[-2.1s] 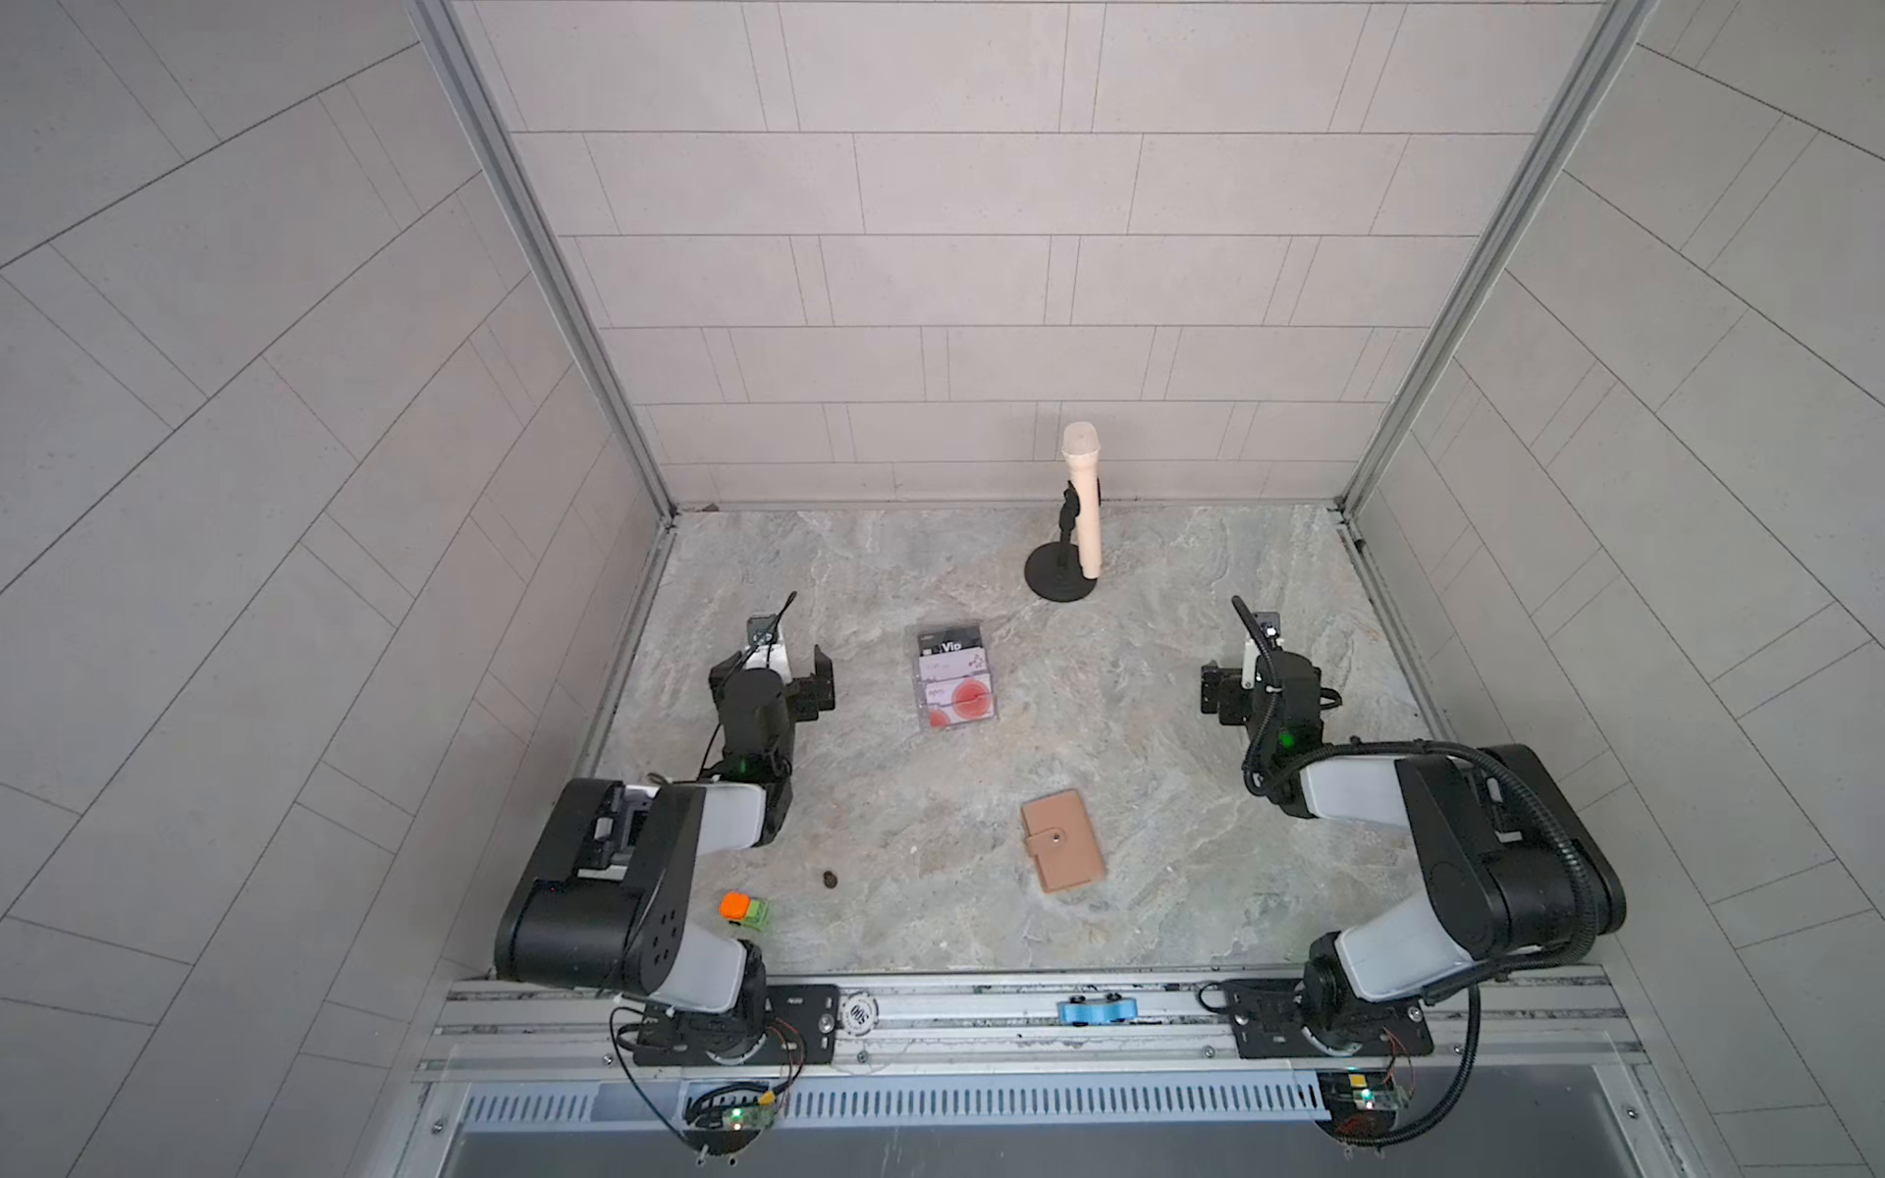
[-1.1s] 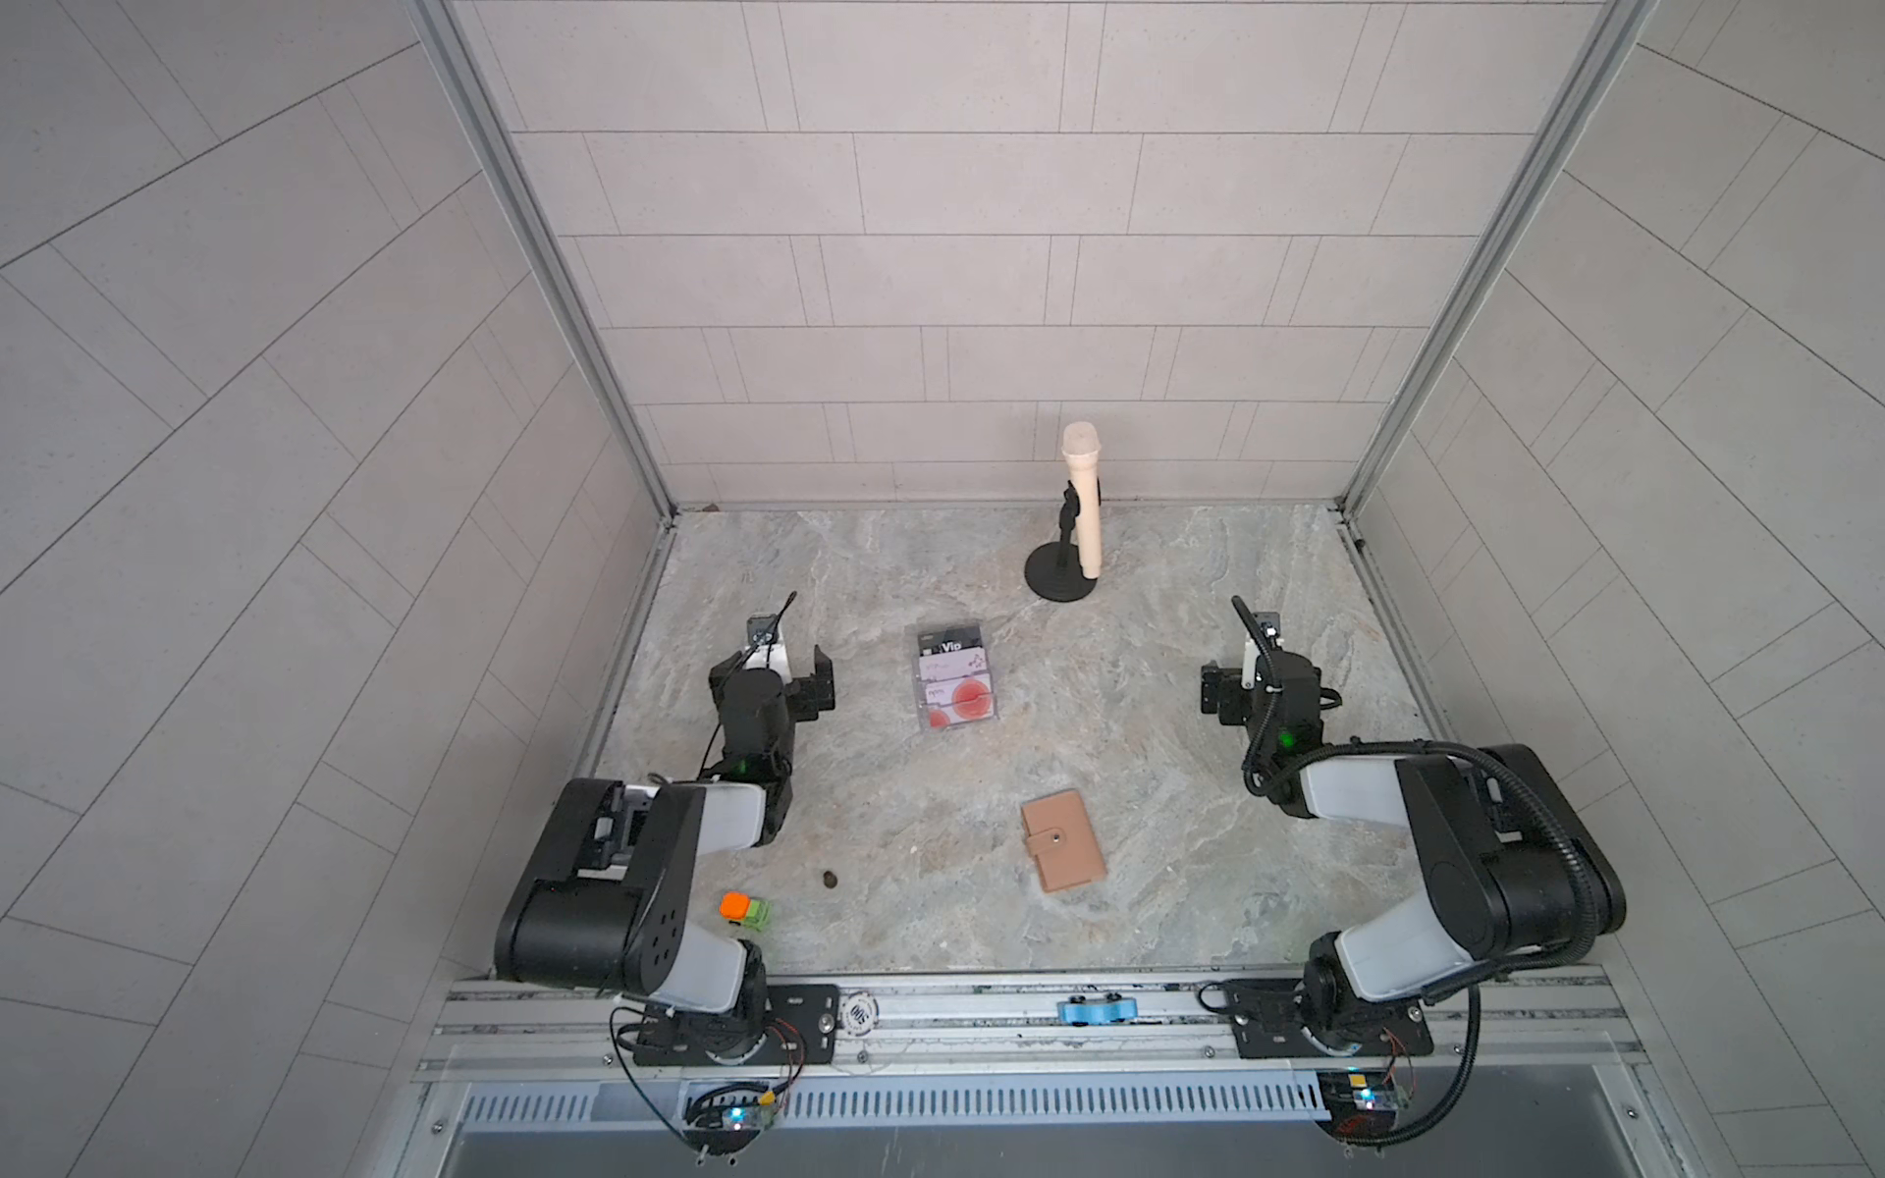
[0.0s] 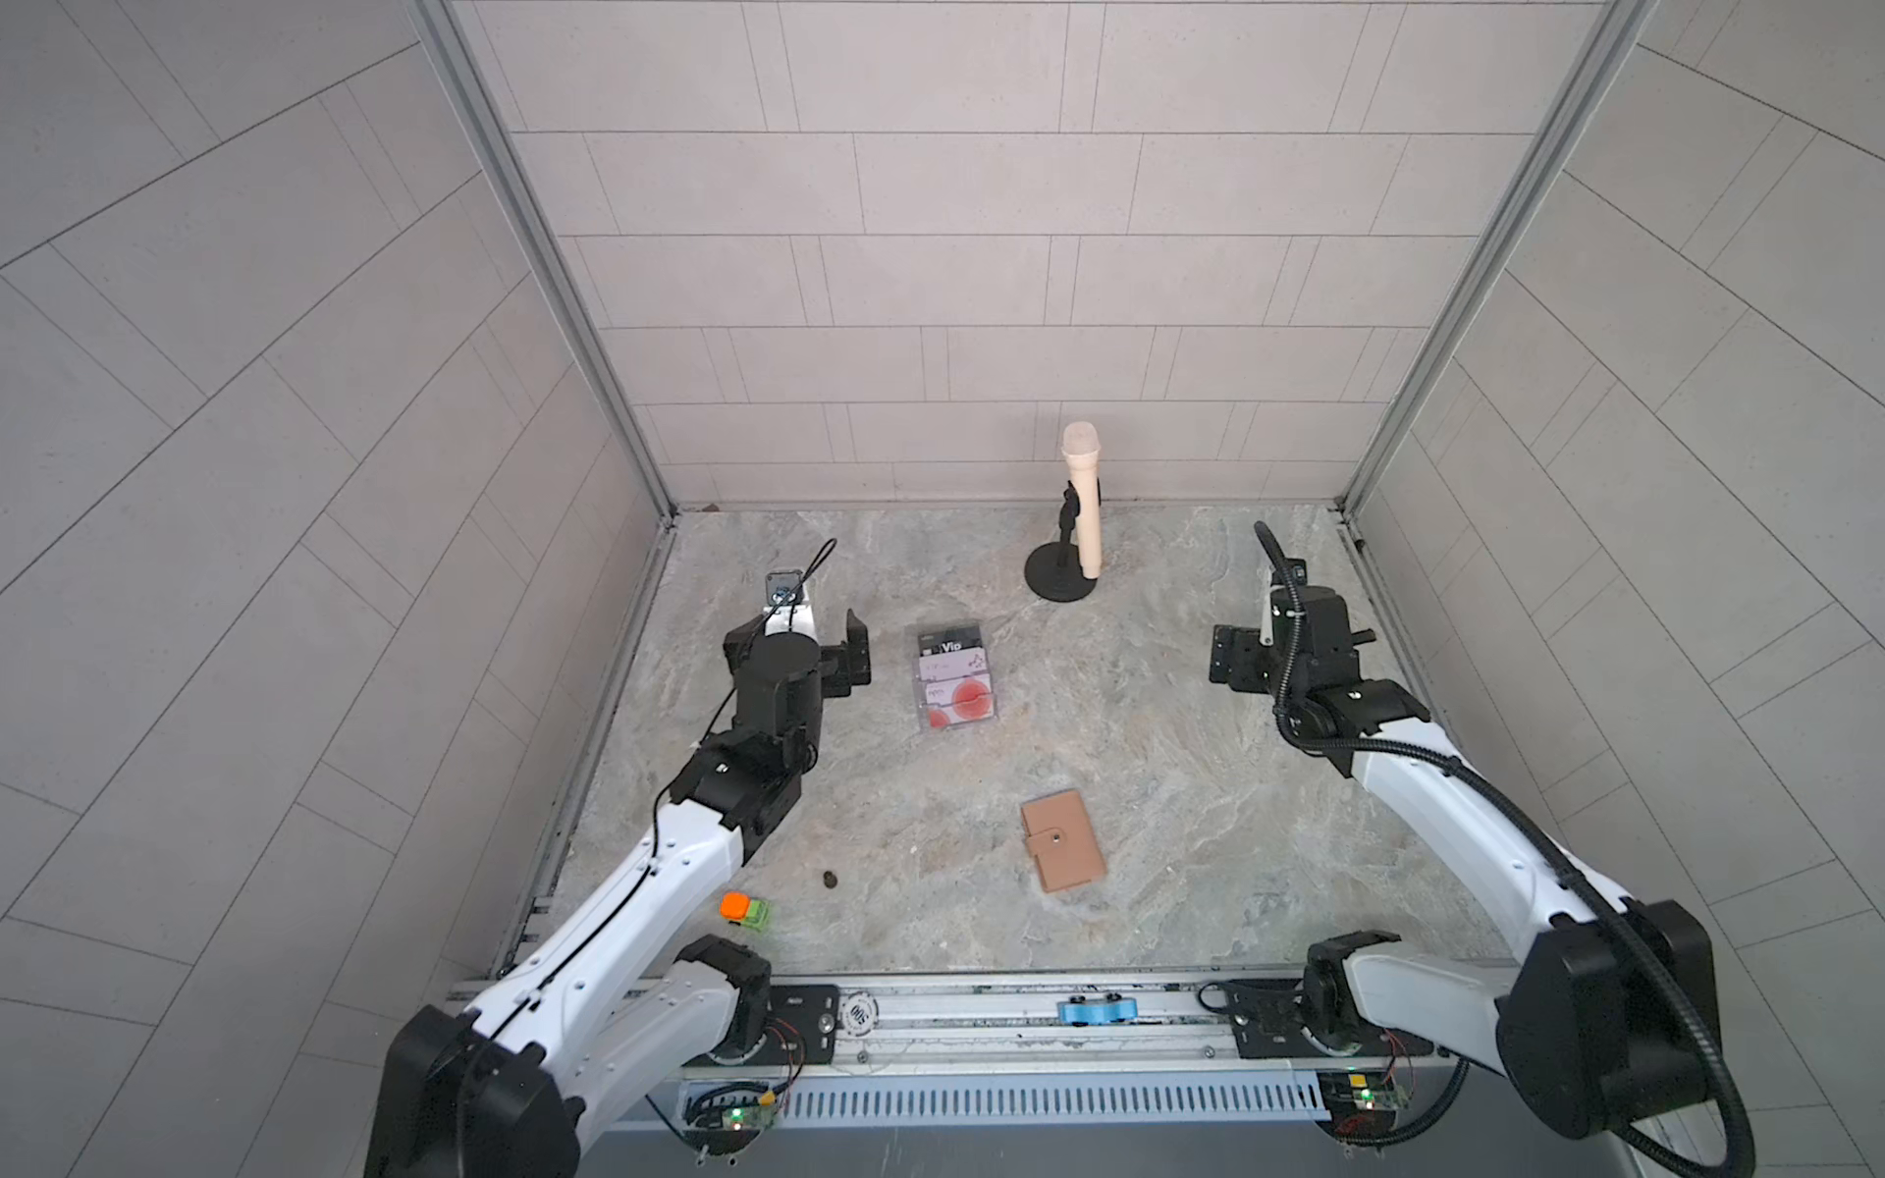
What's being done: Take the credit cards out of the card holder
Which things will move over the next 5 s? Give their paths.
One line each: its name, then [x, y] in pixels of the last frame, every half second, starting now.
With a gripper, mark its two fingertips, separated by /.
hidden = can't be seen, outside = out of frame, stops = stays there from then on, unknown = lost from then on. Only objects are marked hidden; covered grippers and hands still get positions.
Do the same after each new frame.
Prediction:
left gripper: [739, 627]/[854, 613] [896, 738]/[964, 748] [977, 831]/[1022, 846] [1000, 850]/[1030, 876] [1011, 849]/[1033, 875] [1022, 846]/[1038, 866] [1027, 845]/[1040, 859] stops
right gripper: [1216, 633]/[1328, 630] [1168, 727]/[1238, 711] [1128, 801]/[1168, 773] [1100, 829]/[1130, 797] [1085, 837]/[1107, 807] [1066, 837]/[1091, 814] [1057, 836]/[1083, 820] [1054, 834]/[1078, 822] [1061, 822]/[1075, 816] stops

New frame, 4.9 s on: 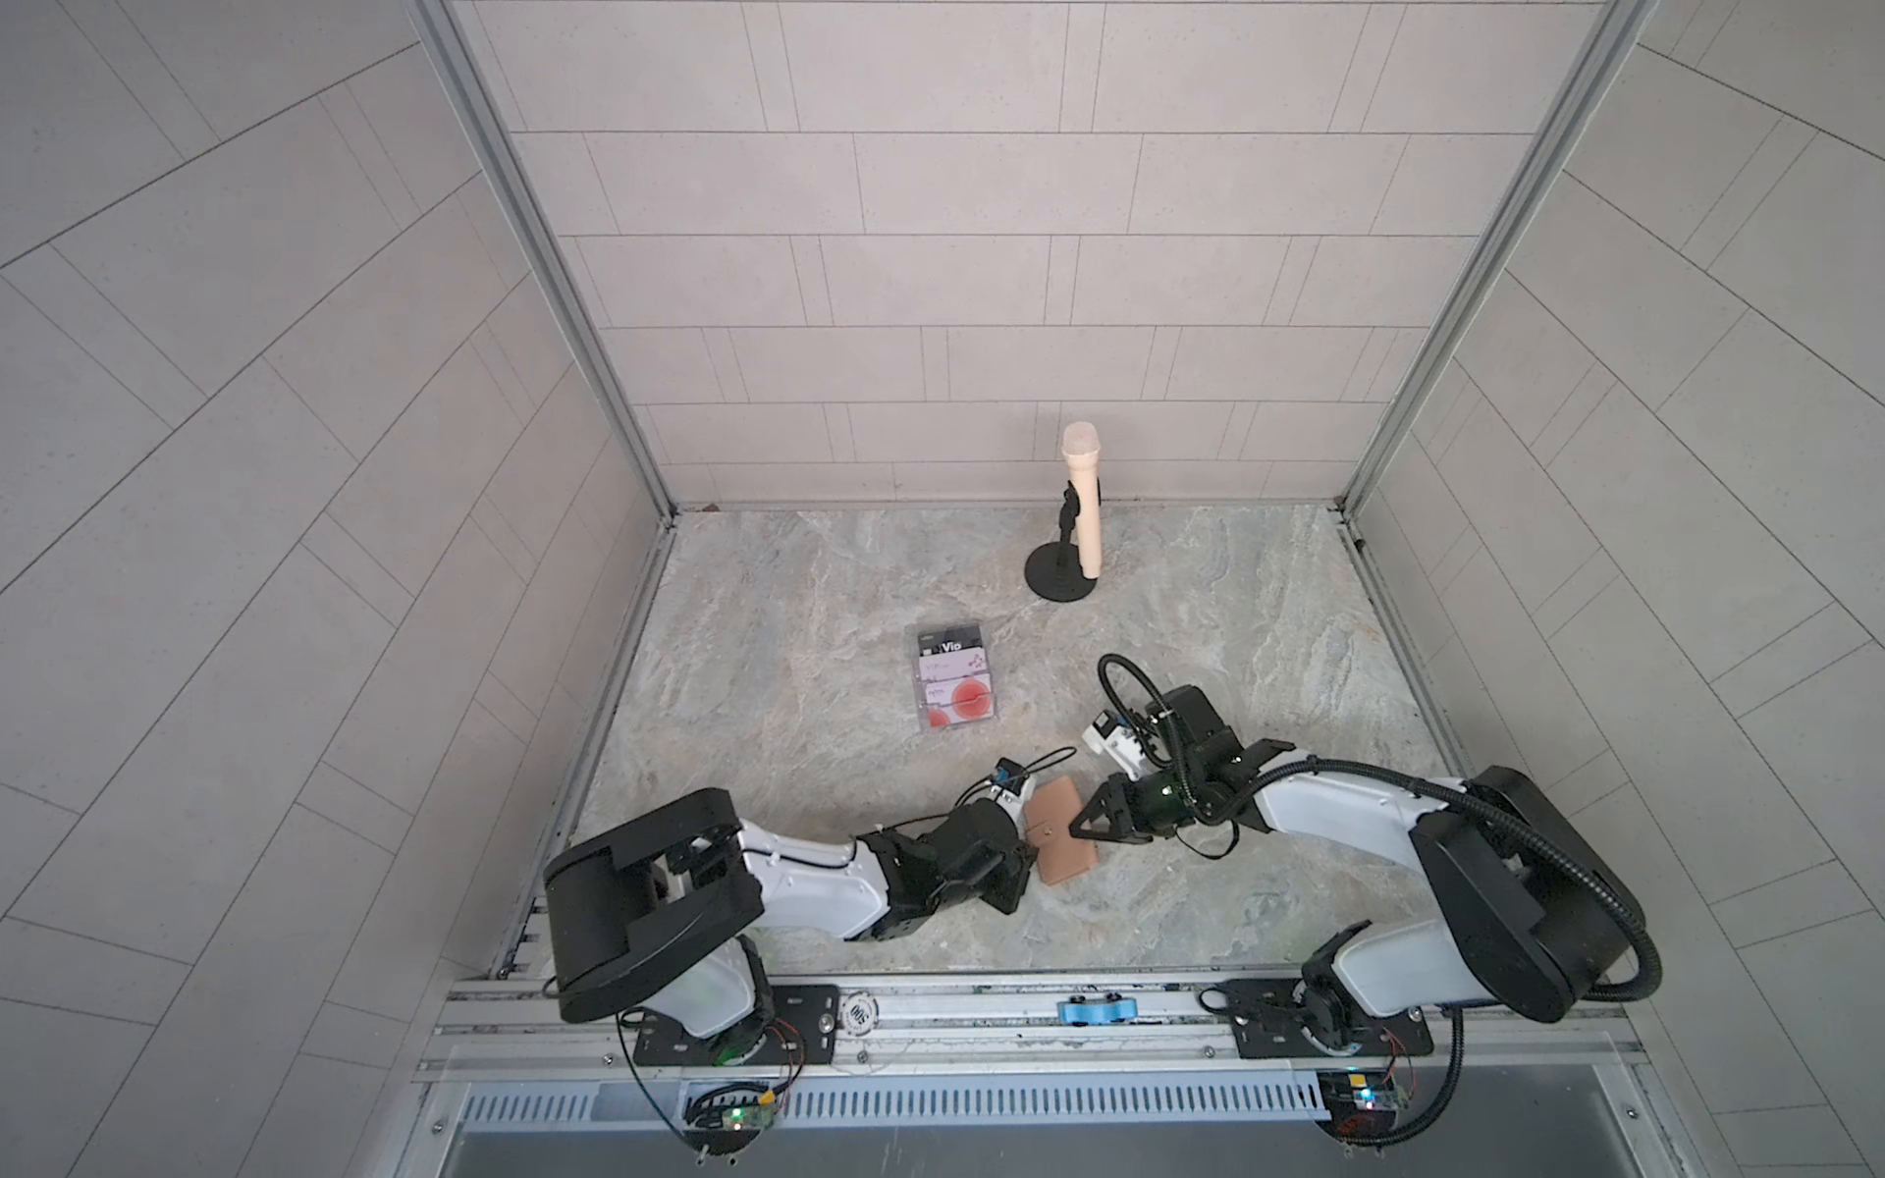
tan leather card holder: [1057, 830] [1087, 780] [1093, 777] [1099, 773] [1102, 772] [1101, 771] [1098, 769] [1096, 769] [1077, 780] [1058, 789] [1047, 788]
left gripper: [1028, 839]/[1040, 851] [1054, 789]/[1066, 807] [1072, 781]/[1083, 795] [1089, 772]/[1101, 782] [1096, 769]/[1106, 776] [1095, 769]/[1104, 775] [1085, 768]/[1091, 774] [1062, 766]/[1068, 772] [1029, 780]/[1035, 786] [1012, 791]/[1018, 797] [1003, 791]/[1011, 797]
right gripper: [1069, 830]/[1078, 825] [1096, 789]/[1102, 783] [1102, 786]/[1108, 780] [1108, 782]/[1114, 776] [1110, 780]/[1116, 775] [1110, 780]/[1116, 775] [1110, 780]/[1116, 775] [1108, 780]/[1114, 775] [1089, 790]/[1094, 784] [1068, 796]/[1074, 790] [1058, 795]/[1064, 789]

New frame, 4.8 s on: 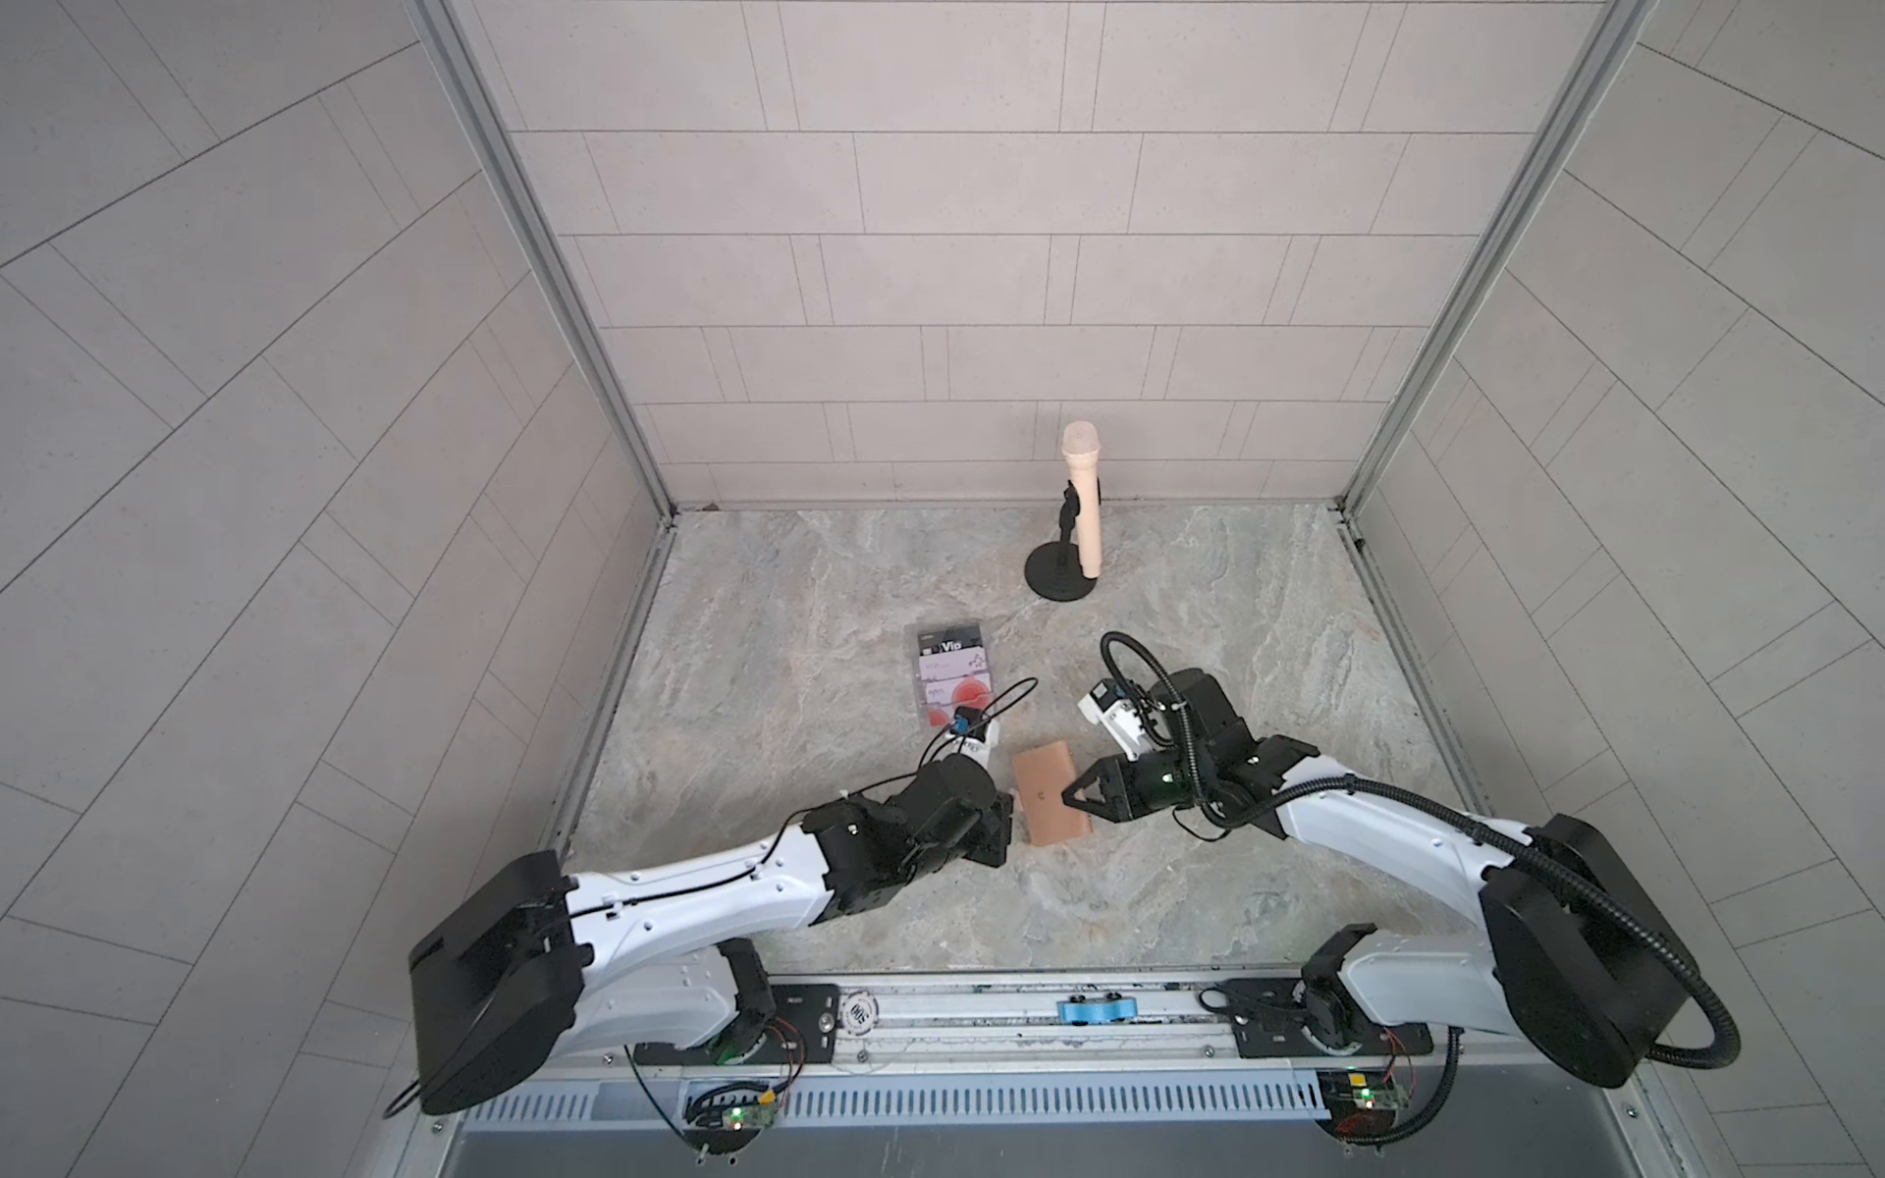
tan leather card holder: [1049, 792] [1044, 782] [1038, 772] [1031, 757] [1029, 749] [1028, 740] [1030, 739] [1031, 739] [1028, 752] stops
left gripper: [1007, 795]/[1013, 801] [998, 785]/[1008, 791] [989, 777]/[1003, 783] stops
right gripper: [1060, 798]/[1066, 792] [1055, 790]/[1061, 784] [1050, 780]/[1056, 775] [1046, 766]/[1051, 760] [1046, 756]/[1051, 752] [1046, 748]/[1051, 743] [1047, 746]/[1051, 742] [1049, 745]/[1051, 742] [1046, 758]/[1049, 755] stops

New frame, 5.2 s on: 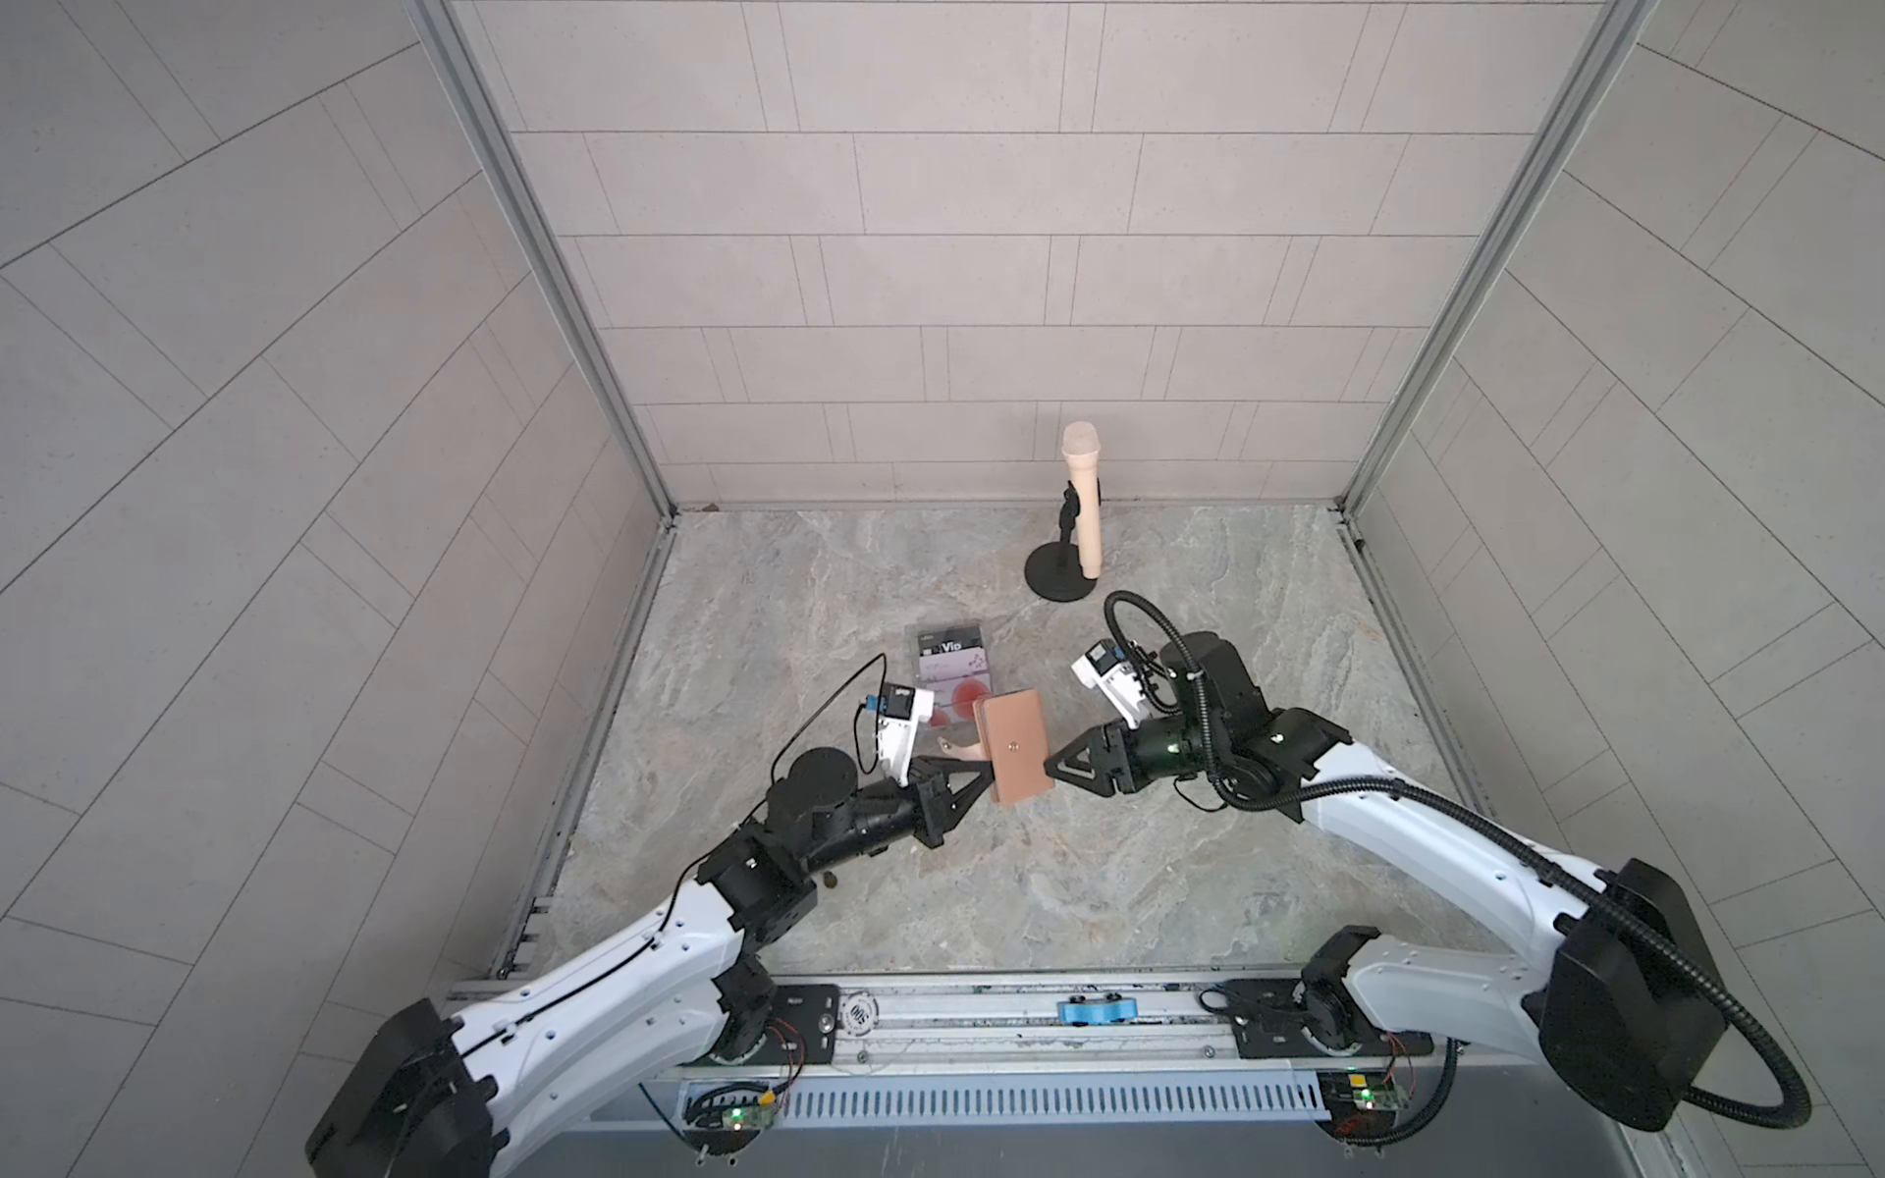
tan leather card holder: [1013, 745] [998, 745] [1000, 746] [1001, 742] [1002, 742] [1005, 742] [1007, 742] [1017, 759] [1028, 780] [1040, 801] [1050, 801]
left gripper: [990, 766]/[995, 772] [978, 763]/[984, 769] [983, 763]/[986, 769] [988, 759]/[991, 765] [990, 757]/[993, 763] [990, 758]/[994, 764] [990, 760]/[995, 765] [992, 774]/[998, 781] [995, 792]/[1001, 800] [998, 810]/[1004, 819] [1006, 810]/[1014, 821]
right gripper: [1043, 769]/[1054, 760] [1037, 763]/[1066, 763] [1001, 763]/[1031, 761] [989, 767]/[1019, 762] [998, 766]/[1023, 760] [1012, 766]/[1033, 760] [1025, 766]/[1044, 760] [1041, 778]/[1058, 772] [1058, 794]/[1074, 786] [1075, 810]/[1090, 801] [1082, 812]/[1097, 801]

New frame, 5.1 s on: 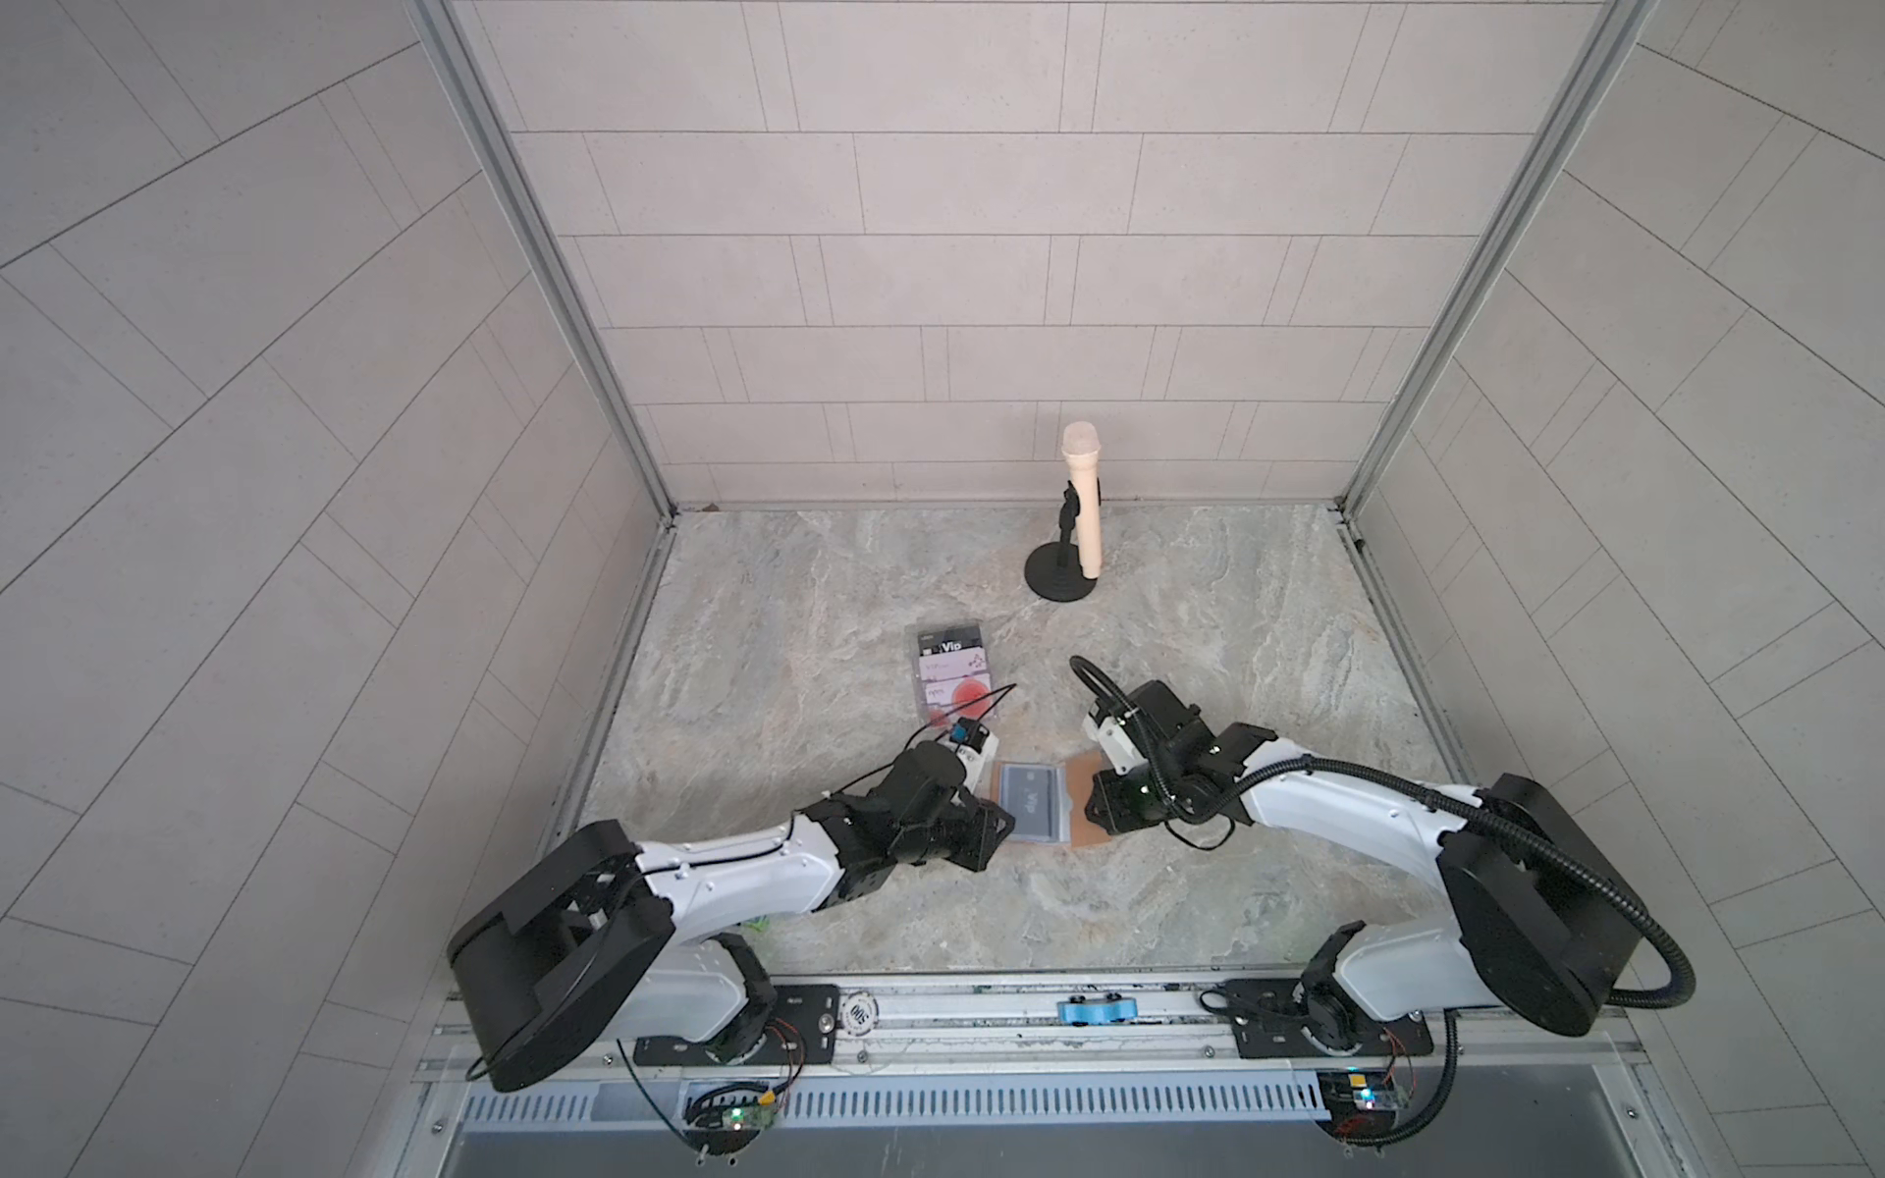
right gripper: [1084, 813]/[1099, 801] [1102, 804]/[1113, 789] [1119, 801]/[1122, 777] [1097, 793]/[1105, 771] [1072, 791]/[1085, 767] [1040, 798]/[1049, 775] [1034, 810]/[1031, 783] stops

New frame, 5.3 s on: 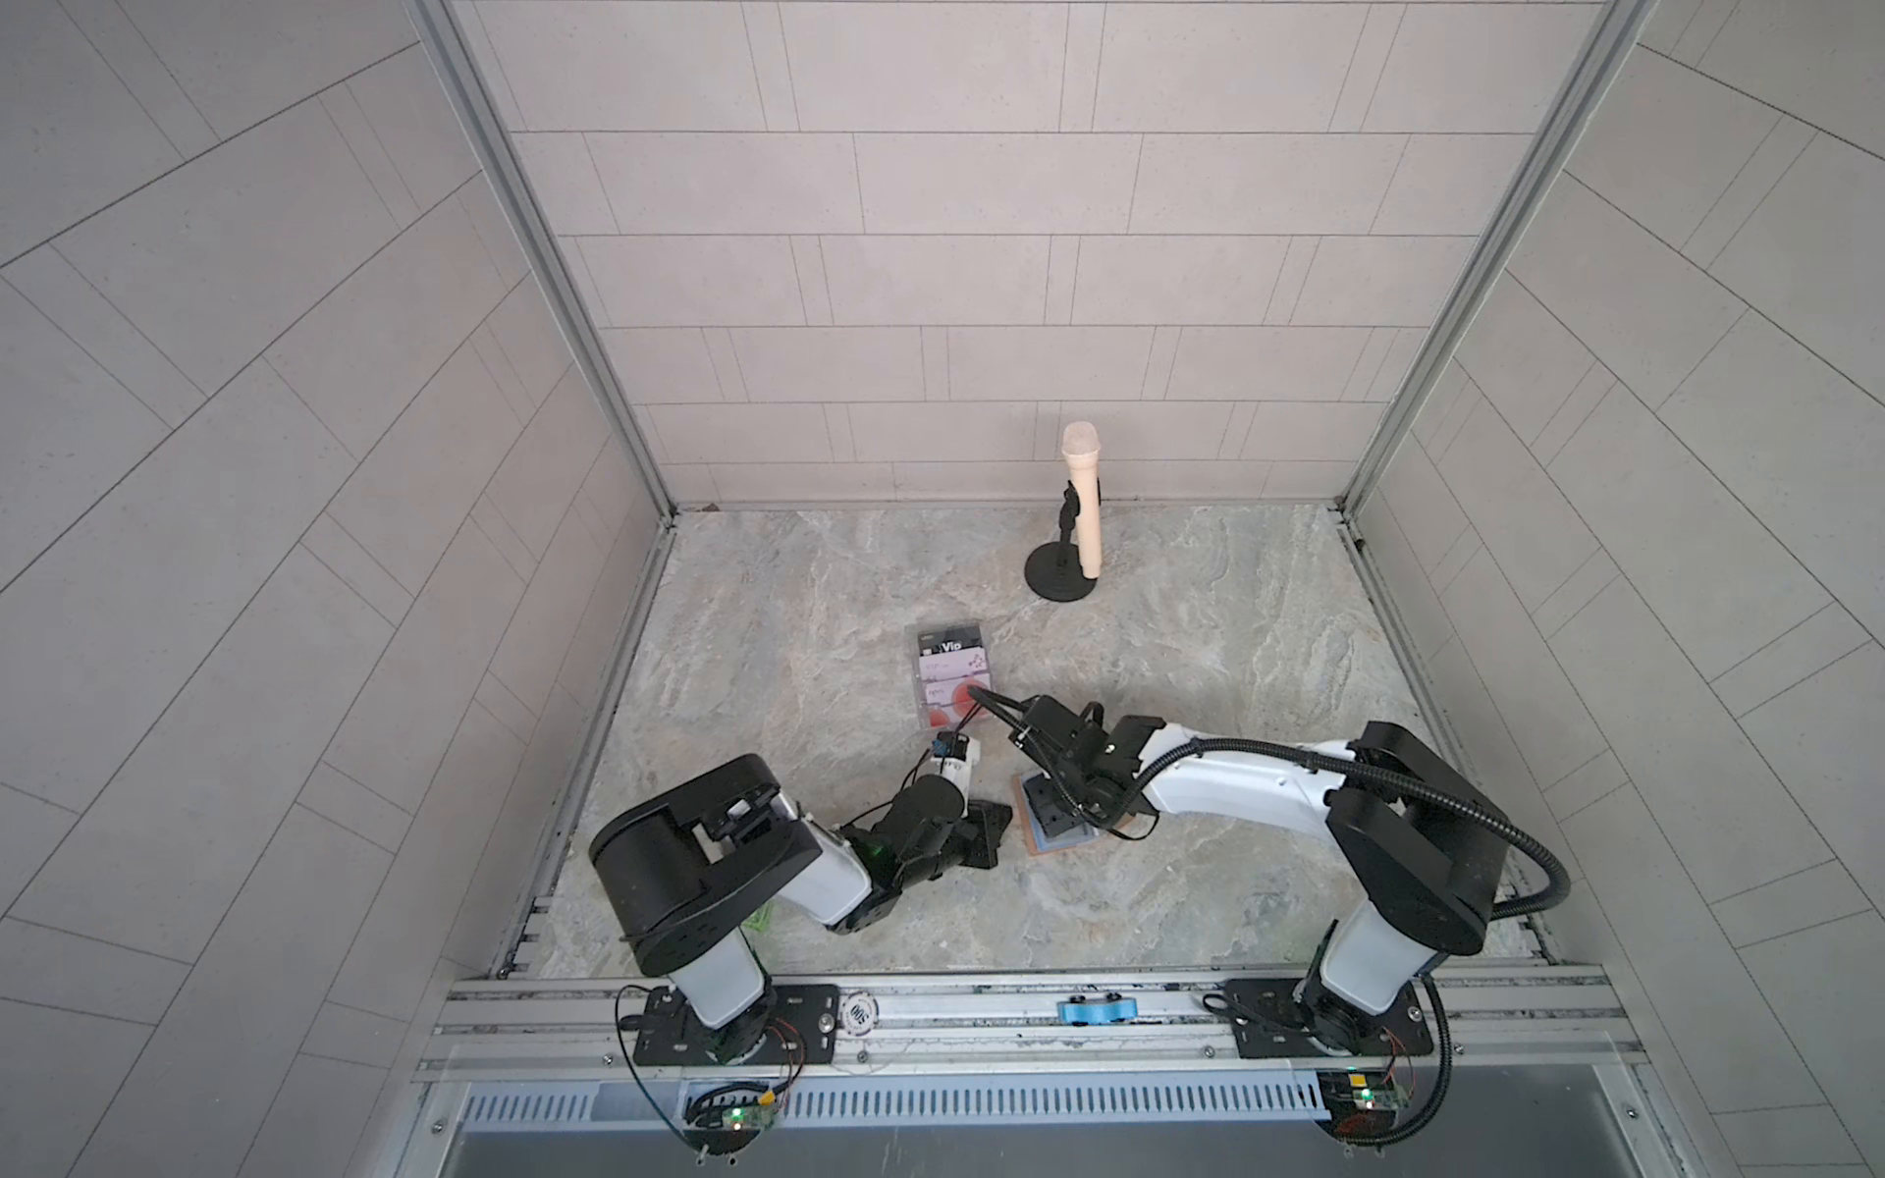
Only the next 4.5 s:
right gripper: [1037, 813]/[1025, 783] [1049, 813]/[1037, 783] [1049, 814]/[1037, 785] [1031, 819]/[1019, 792] [1031, 819]/[1017, 792] [1031, 819]/[1019, 792] [1053, 813]/[1041, 787] [1068, 810]/[1056, 784] [1095, 806]/[1083, 777] [1115, 804]/[1105, 776]

